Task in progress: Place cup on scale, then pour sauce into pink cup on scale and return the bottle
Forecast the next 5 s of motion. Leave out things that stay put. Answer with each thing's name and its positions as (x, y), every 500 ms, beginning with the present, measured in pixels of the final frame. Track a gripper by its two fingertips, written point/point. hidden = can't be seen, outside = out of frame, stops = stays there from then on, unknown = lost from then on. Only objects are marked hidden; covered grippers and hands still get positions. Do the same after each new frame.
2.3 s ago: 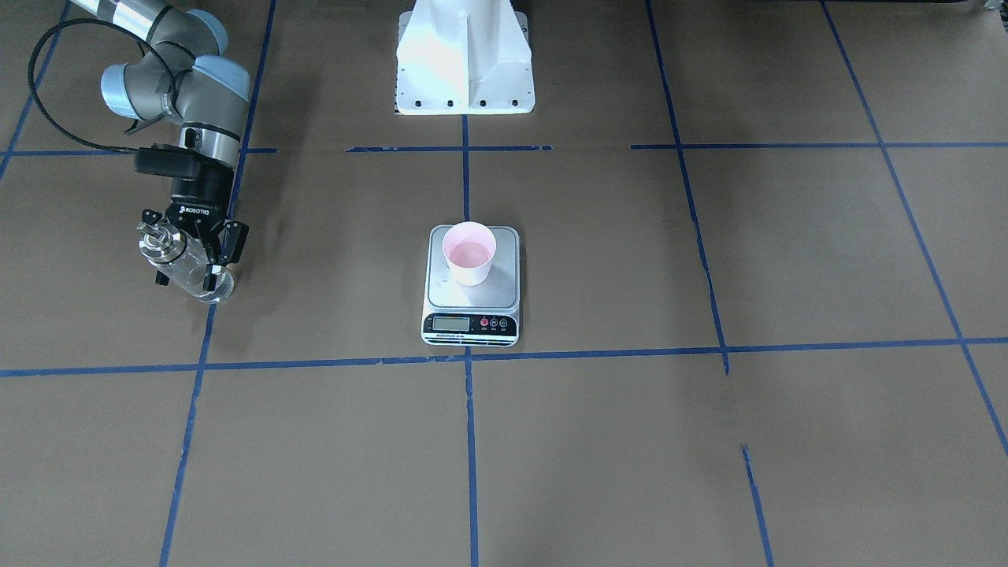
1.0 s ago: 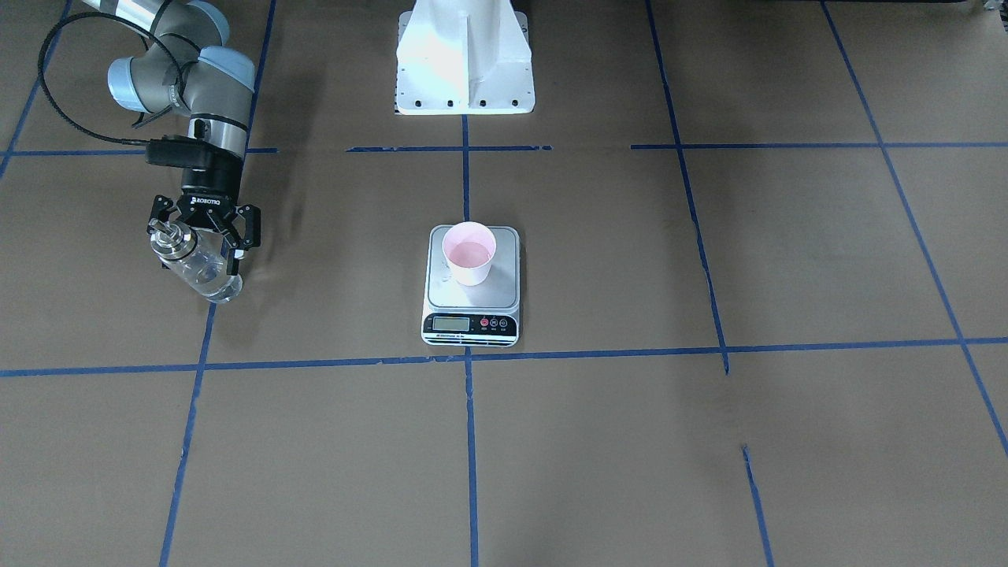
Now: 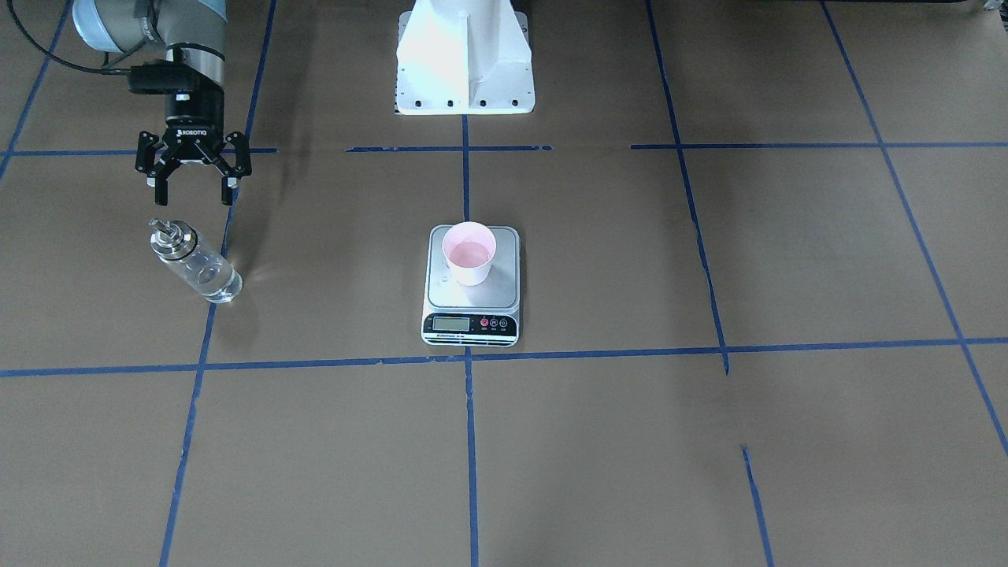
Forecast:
robot's right gripper: (226, 207)/(166, 207) (186, 168)/(119, 169) (166, 159)/(93, 159) (98, 170)/(16, 164) (1, 170)/outside outside outside outside outside outside outside

